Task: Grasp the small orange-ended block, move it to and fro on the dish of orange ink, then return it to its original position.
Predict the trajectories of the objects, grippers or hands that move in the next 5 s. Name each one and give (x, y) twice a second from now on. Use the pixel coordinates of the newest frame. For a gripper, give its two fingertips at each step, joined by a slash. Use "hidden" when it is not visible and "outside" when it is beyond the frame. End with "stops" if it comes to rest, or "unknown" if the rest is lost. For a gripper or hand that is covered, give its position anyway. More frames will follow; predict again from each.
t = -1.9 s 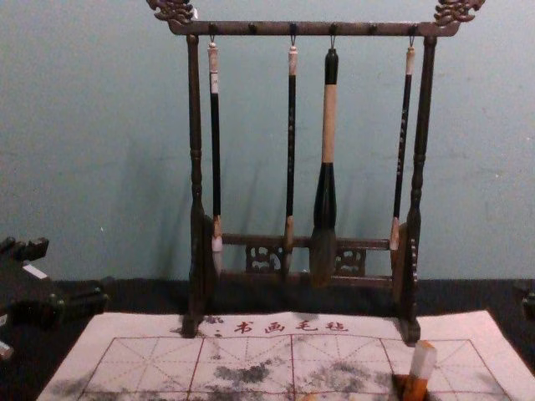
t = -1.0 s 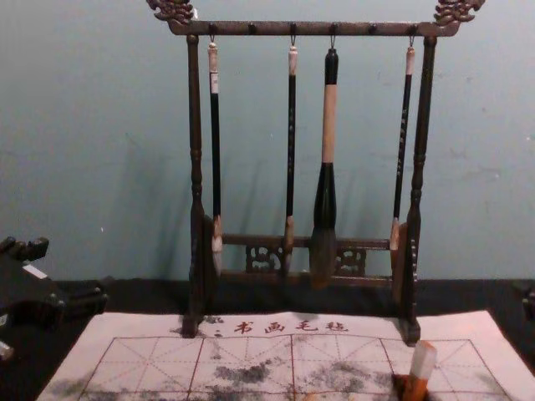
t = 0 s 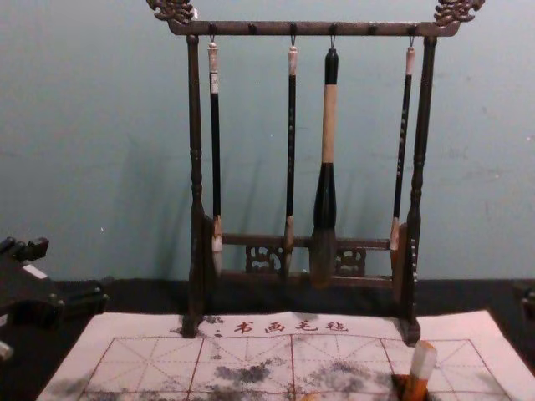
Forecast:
robot's right gripper: (520, 288)/outside (515, 302)/outside (467, 330)/(526, 302) (405, 333)/(465, 319) (382, 338)/(443, 335) (384, 346)/(445, 343) (381, 347)/(443, 340) (384, 346)/(440, 340) (400, 345)/(426, 342) (411, 344)/(420, 343) (410, 334)/(419, 333)

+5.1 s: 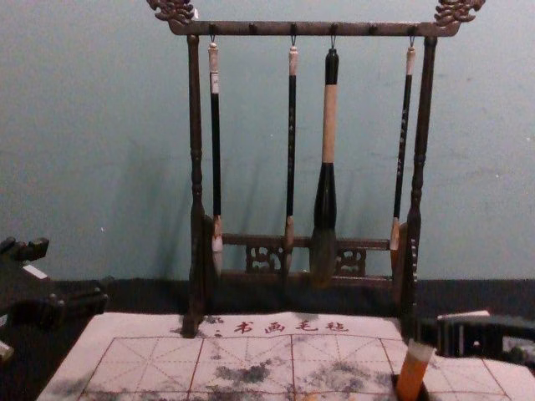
small orange-ended block: (415, 363) (416, 312) (354, 339) (321, 356) (309, 365) (297, 375) (299, 378) (301, 381) (305, 384) (313, 388) (312, 396)
robot's right gripper: (410, 325)/(419, 325) (412, 263)/(421, 260) (339, 287)/(347, 280) (306, 320)/(312, 313) (287, 339)/(293, 333) (282, 340)/(289, 335) (282, 351)/(289, 345) (281, 352)/(288, 346) (287, 349)/(294, 343) (297, 352)/(303, 346) (295, 366)/(301, 359)

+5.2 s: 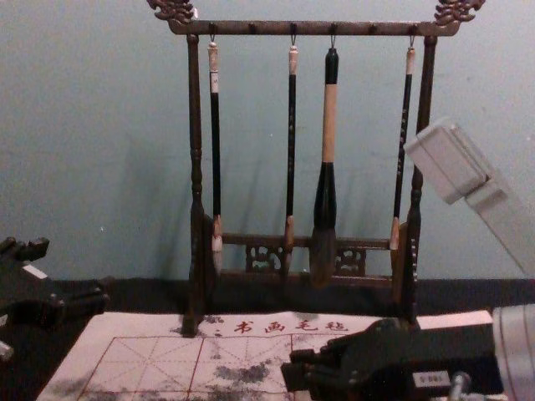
small orange-ended block: (309, 399) (278, 399) (274, 398) (282, 391) (300, 386) (313, 390) (326, 394) hidden hidden (278, 399) (286, 391)
robot's right gripper: (290, 370)/(296, 362) (269, 376)/(275, 368) (255, 368)/(261, 361) (261, 358)/(267, 351) (285, 354)/(291, 347) (306, 354)/(312, 348) (310, 360)/(316, 353) (300, 371)/(306, 363) (277, 378)/(283, 370) (260, 369)/(266, 361) (268, 359)/(275, 352)

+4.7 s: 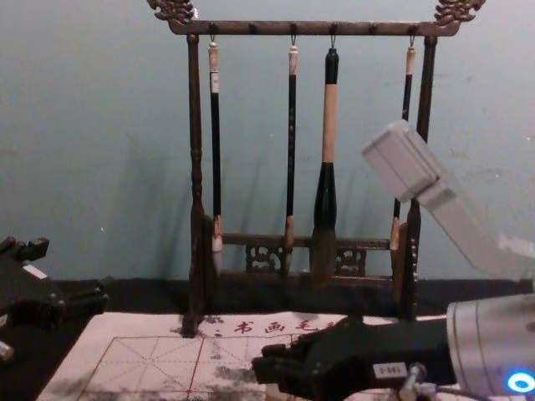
small orange-ended block: (278, 399) (292, 387) (309, 386) (319, 389) (319, 391) (302, 395) (286, 398) (279, 398) (288, 391) (297, 387) (304, 375)
robot's right gripper: (261, 365)/(267, 358) (275, 355)/(282, 348) (294, 354)/(300, 348) (307, 356)/(313, 349) (310, 361)/(316, 353) (294, 370)/(300, 363) (272, 377)/(278, 369) (258, 372)/(264, 364) (266, 361)/(273, 354) (282, 355)/(288, 348) (288, 350)/(294, 343)

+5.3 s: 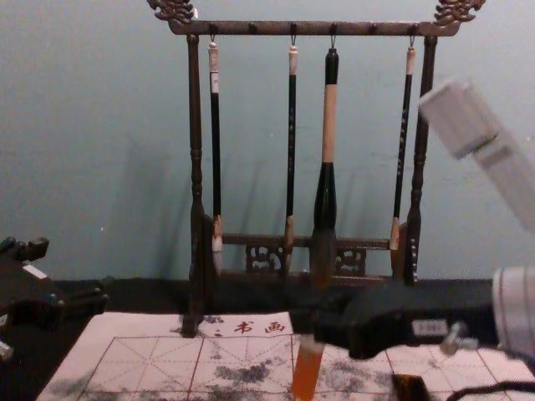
small orange-ended block: (308, 360) (372, 289) (393, 313) (414, 337) (429, 357) (424, 361) (422, 366) (418, 373) stops
robot's right gripper: (297, 317)/(304, 311) (363, 243)/(370, 239) (424, 274)/(432, 272) (430, 297)/(438, 294) (421, 309)/(429, 305) (416, 311)/(424, 308) (414, 322)/(422, 318) (405, 341)/(413, 337) (405, 347)/(414, 343) (403, 348)/(415, 342) (386, 353)/(425, 335)

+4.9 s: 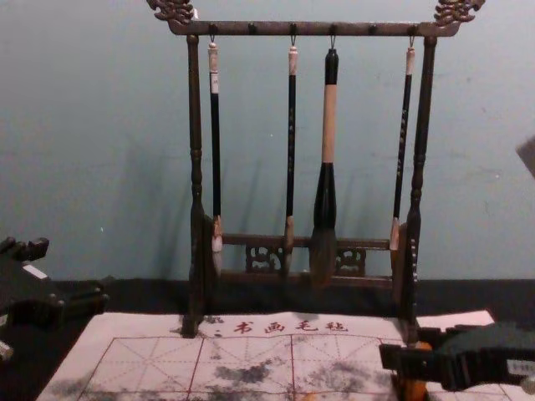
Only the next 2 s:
robot's right gripper: (389, 352)/(423, 336) (378, 356)/(435, 329) (427, 251)/(493, 226) (459, 321)/(527, 292) (460, 326)/(527, 297)

